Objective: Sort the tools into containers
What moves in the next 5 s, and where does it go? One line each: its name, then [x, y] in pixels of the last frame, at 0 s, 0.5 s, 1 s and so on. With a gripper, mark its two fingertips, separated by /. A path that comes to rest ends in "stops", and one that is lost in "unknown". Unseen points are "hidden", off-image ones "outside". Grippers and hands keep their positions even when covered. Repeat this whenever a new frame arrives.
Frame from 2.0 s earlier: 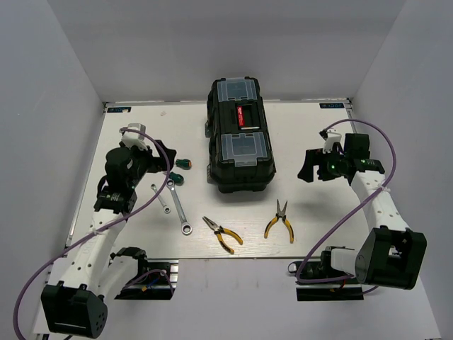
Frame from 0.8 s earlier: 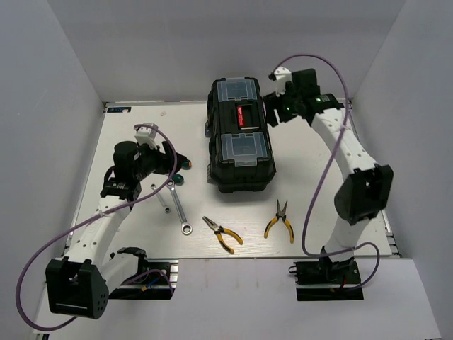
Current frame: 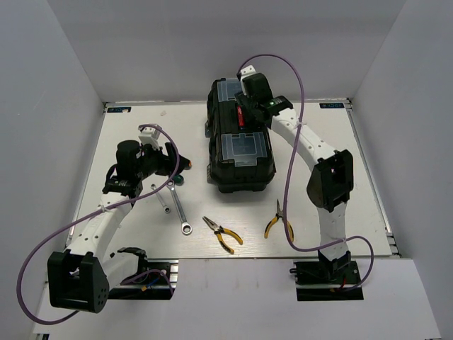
robot's left gripper: [173, 159]/[188, 160] [174, 159]/[189, 161] [174, 159]/[189, 161] [175, 159]/[189, 161] [176, 160]/[191, 162] [176, 160]/[191, 162] [171, 158]/[186, 159] [170, 156]/[185, 158] [170, 156]/[185, 158] [173, 161]/[188, 161] [184, 160]/[196, 158]
robot's right gripper: [251, 112]/[265, 105] [252, 111]/[262, 107] [254, 109]/[260, 106] [253, 109]/[259, 106] [248, 106]/[254, 101] [230, 106]/[233, 102] [217, 114]/[223, 103] [222, 111]/[232, 100] [236, 115]/[244, 109] [239, 113]/[245, 110] [256, 103]/[261, 101]

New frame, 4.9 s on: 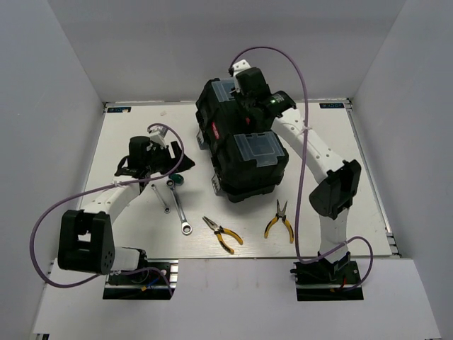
black toolbox: [242, 140] [254, 138] [265, 136] [266, 137] [269, 137] [274, 137] [277, 134] [274, 132] [275, 133] [277, 139] [277, 139]
robot's left gripper: [181, 165]/[194, 163] [195, 157]/[206, 154] [212, 151]/[224, 149] [227, 156]/[239, 156] [232, 157]/[239, 156] [232, 157]/[238, 156] [219, 150]/[226, 150] [215, 148]/[222, 147] [214, 147]/[220, 146] [214, 147]/[220, 146] [208, 149]/[222, 146]
robot's right gripper: [246, 108]/[251, 105] [265, 102]/[270, 101] [280, 102]/[285, 102] [279, 104]/[284, 104] [286, 103]/[290, 104] [310, 109]/[315, 109] [330, 120]/[336, 120] [326, 121]/[334, 121] [351, 106]/[375, 104] [347, 96]/[349, 95] [293, 155]/[300, 149]

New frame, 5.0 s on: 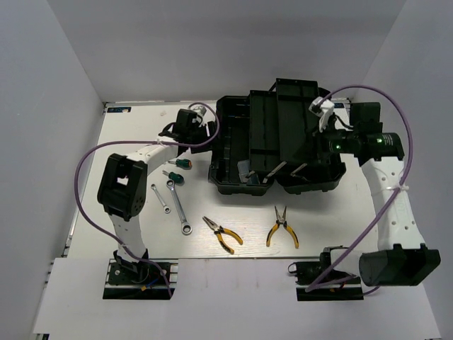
yellow needle-nose pliers: [282, 227] [282, 227] [282, 227] [282, 232] [284, 236] [267, 203] [279, 146] [291, 124] [293, 129] [293, 132] [293, 132]
robot's left gripper: [208, 149]/[222, 146] [197, 132]/[199, 132] [188, 184]/[201, 184] [191, 201]/[204, 203] [198, 220]/[211, 224] [207, 235]/[221, 239] [209, 237]/[224, 239] [213, 232]/[228, 232] [211, 235]/[226, 235] [211, 237]/[226, 237] [219, 236]/[227, 237]
robot's right gripper: [293, 155]/[300, 149] [287, 222]/[289, 210] [293, 247]/[296, 234] [290, 236]/[293, 229] [290, 233]/[290, 232] [273, 208]/[273, 207] [280, 138]/[281, 137] [303, 118]/[305, 117] [294, 131]/[299, 128] [297, 134]/[310, 126] [300, 142]/[314, 135]

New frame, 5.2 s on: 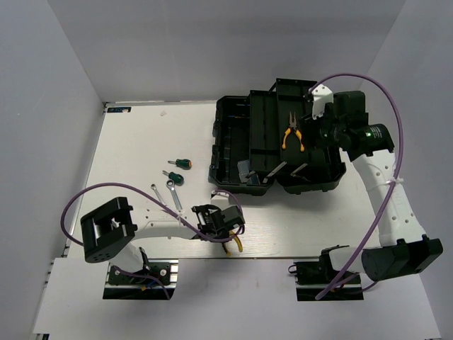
yellow combination pliers: [226, 236] [233, 232] [241, 226] [272, 175] [291, 125] [291, 122] [296, 122] stops
robot's left gripper: [222, 237]/[226, 237] [223, 238]/[226, 238] [236, 223]/[239, 224] [271, 156]/[274, 157] [292, 116]/[296, 117] [288, 120]/[293, 121] [282, 114]/[292, 117] [173, 147]/[189, 144] [180, 159]/[194, 153] [180, 162]/[194, 154] [180, 170]/[194, 161]
robot's right gripper: [302, 141]/[316, 134] [306, 142]/[320, 135] [306, 145]/[320, 139] [333, 143]/[333, 143] [338, 154]/[338, 154] [338, 156]/[338, 156] [325, 157]/[329, 156] [291, 165]/[295, 162] [287, 168]/[291, 164] stops

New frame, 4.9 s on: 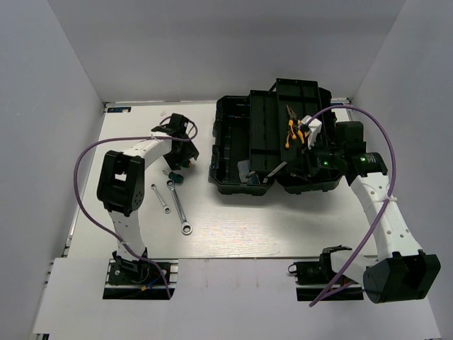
green stubby screwdriver with orange cap: [181, 164] [182, 162] [181, 158] [221, 104] [250, 97] [257, 110] [259, 118] [260, 119] hidden [260, 119] [260, 119]
robot's left gripper: [180, 168]/[194, 159] [179, 170]/[190, 163] [180, 166]/[188, 161] [212, 108]/[221, 107] [252, 111]/[259, 111] [256, 115]/[263, 116] [254, 114]/[265, 115] [242, 117]/[242, 117] [153, 179]/[174, 171] [145, 206]/[165, 194] [146, 208]/[165, 196]
robot's right gripper: [286, 168]/[290, 164] [286, 168]/[290, 164] [285, 167]/[291, 161] [294, 155]/[294, 155] [299, 150]/[299, 150] [300, 150]/[300, 150] [299, 151]/[300, 150] [285, 149]/[285, 149] [198, 178]/[204, 167] [183, 189]/[191, 174] [179, 190]/[187, 175]

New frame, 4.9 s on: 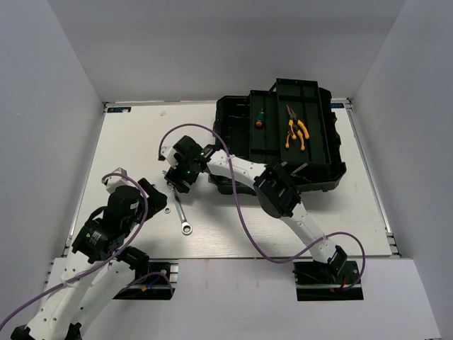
green stubby screwdriver: [174, 177] [174, 177] [175, 175] [180, 158] hidden hidden hidden hidden hidden hidden [260, 145]
robot's left gripper: [146, 208]/[165, 196] [149, 208]/[168, 196] [152, 212]/[171, 200] [161, 214]/[177, 206] [160, 215]/[174, 208] [155, 202]/[170, 193] [151, 207]/[165, 196] [148, 208]/[161, 196] [148, 207]/[161, 196] [148, 202]/[161, 193] [154, 198]/[160, 194]
robot's right gripper: [179, 191]/[187, 175] [177, 184]/[184, 170] [177, 178]/[180, 171] [185, 171]/[189, 164] [213, 109]/[220, 101] [250, 135]/[258, 129] [255, 143]/[263, 138] [255, 138]/[263, 133] [252, 140]/[262, 134] [254, 135]/[265, 128] [252, 139]/[263, 132]

